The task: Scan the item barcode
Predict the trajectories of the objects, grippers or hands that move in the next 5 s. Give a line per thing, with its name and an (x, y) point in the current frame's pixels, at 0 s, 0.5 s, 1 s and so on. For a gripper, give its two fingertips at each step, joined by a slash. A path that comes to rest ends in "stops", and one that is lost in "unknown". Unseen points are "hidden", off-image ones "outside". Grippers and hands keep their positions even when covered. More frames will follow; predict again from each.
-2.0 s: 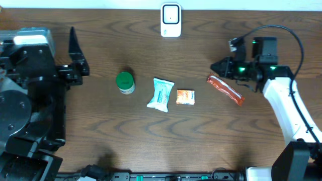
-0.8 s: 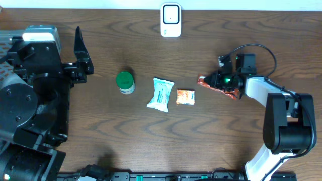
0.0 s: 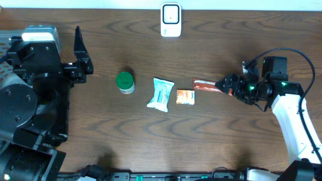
red snack bar wrapper: (213, 86) (213, 86) (213, 86) (212, 85) (214, 82) (213, 84) (212, 86) (209, 90) (207, 90) (204, 72) (198, 30)
robot's left gripper: (34, 30)/(77, 29) (34, 30)/(77, 29) (37, 29)/(79, 28) (48, 23)/(88, 24) (47, 23)/(87, 23) (36, 28)/(78, 27) (26, 34)/(71, 32) (26, 34)/(71, 32) (19, 39)/(65, 37) (18, 39)/(64, 37) (19, 43)/(65, 41)
robot's right gripper: (216, 82)/(232, 91) (229, 85)/(237, 108) (216, 79)/(219, 101) (213, 86)/(213, 86) (222, 72)/(222, 72) (216, 75)/(216, 75) (211, 87)/(211, 87) (207, 91)/(207, 91) (204, 96)/(204, 96) (215, 67)/(215, 67) (197, 26)/(197, 26)

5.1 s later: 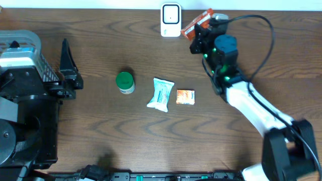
red snack bar wrapper: (198, 24) hidden hidden hidden hidden hidden (312, 106) (315, 105) stops
small orange packet: (185, 97) (185, 97) (185, 97) (185, 97) (185, 97) (185, 97) (185, 97) (185, 97) (185, 97) (187, 99) (191, 105)
robot's left gripper: (19, 43)/(65, 41) (19, 43)/(65, 41) (19, 43)/(65, 41) (20, 43)/(65, 41) (19, 42)/(65, 40) outside/(47, 53) outside/(38, 62) outside/(36, 61) outside/(35, 61) outside/(25, 72) outside/(25, 72)
robot's right gripper: (196, 24)/(196, 24) (185, 2)/(185, 2) (166, 1)/(166, 1) (159, 15)/(159, 15) (181, 26)/(181, 26) (305, 55)/(305, 55) (310, 89)/outside (222, 62)/(245, 71) (173, 84)/(196, 87) (180, 94)/(197, 95) (183, 101)/(197, 103)

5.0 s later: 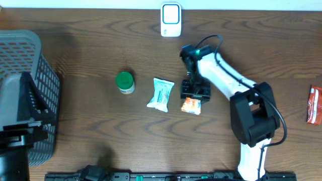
small orange packet: (192, 106) (196, 111) (192, 111) (180, 71) hidden hidden hidden hidden (302, 100) (301, 98) (300, 98)
robot's left gripper: outside/(25, 72) outside/(26, 72) outside/(26, 72) outside/(28, 73) outside/(32, 73) outside/(45, 66) (1, 67)/(49, 63) outside/(45, 61) outside/(42, 63) outside/(40, 64) outside/(25, 81)
robot's right gripper: (184, 102)/(198, 103) (188, 107)/(203, 109) (186, 108)/(198, 110) (175, 64)/(184, 65) (176, 1)/(186, 1) (173, 5)/(181, 6) (179, 8)/(188, 9) (289, 35)/(303, 38) (304, 88)/outside (239, 47)/(266, 56) (157, 101)/(179, 89)

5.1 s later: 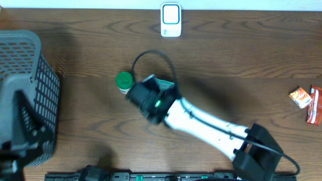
light teal wipes pack: (161, 95) (161, 94) (165, 92) (171, 87) (171, 88) (171, 88) (169, 89) (167, 89) (176, 94) hidden hidden
robot's left gripper: outside/(17, 91) outside/(2, 111) outside/(2, 111) stops
robot's right gripper: (151, 109)/(172, 95) (149, 120)/(164, 103) (160, 101)/(169, 92) (163, 96)/(163, 96) (153, 90)/(176, 77) (180, 68)/(197, 68) (175, 75)/(186, 79) (172, 88)/(173, 88) (211, 85)/(211, 85) (228, 74)/(228, 74) (165, 113)/(174, 105)

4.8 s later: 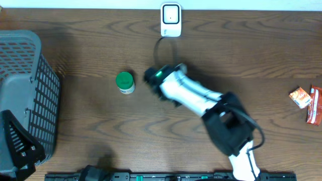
light teal wipes pack: hidden (179, 104) (179, 104) (180, 106) (180, 109) (181, 111) (181, 111) (171, 122) (172, 120) (180, 103) (182, 99)
robot's right gripper: (194, 92)/(195, 91) (149, 138)/(162, 124) (169, 97)/(169, 97) (177, 102)/(177, 102) (167, 103)/(186, 100) (183, 88)/(201, 85) (182, 97)/(195, 93) (176, 116)/(179, 115) (179, 113)/(179, 113) (192, 87)/(195, 87) (187, 84)/(205, 83)

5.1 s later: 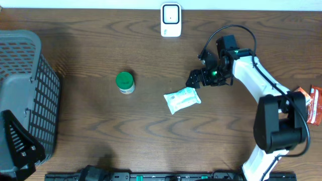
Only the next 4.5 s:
light teal wipes pack: (182, 100) (182, 100) (178, 102) (172, 114) (178, 95) (178, 95) (179, 67) (189, 13) hidden (180, 18)
robot's left gripper: outside/(5, 110) outside/(5, 110) outside/(4, 110) outside/(4, 110) outside/(4, 110) outside/(4, 110) outside/(13, 108) outside/(14, 108) stops
robot's right gripper: (187, 85)/(204, 83) (187, 84)/(202, 81) (175, 95)/(183, 92) (177, 104)/(177, 104) (187, 84)/(187, 84) (187, 83)/(187, 83) (187, 55)/(187, 55) (198, 5)/(198, 5) (187, 1)/(187, 1) (179, 22)/(179, 22)

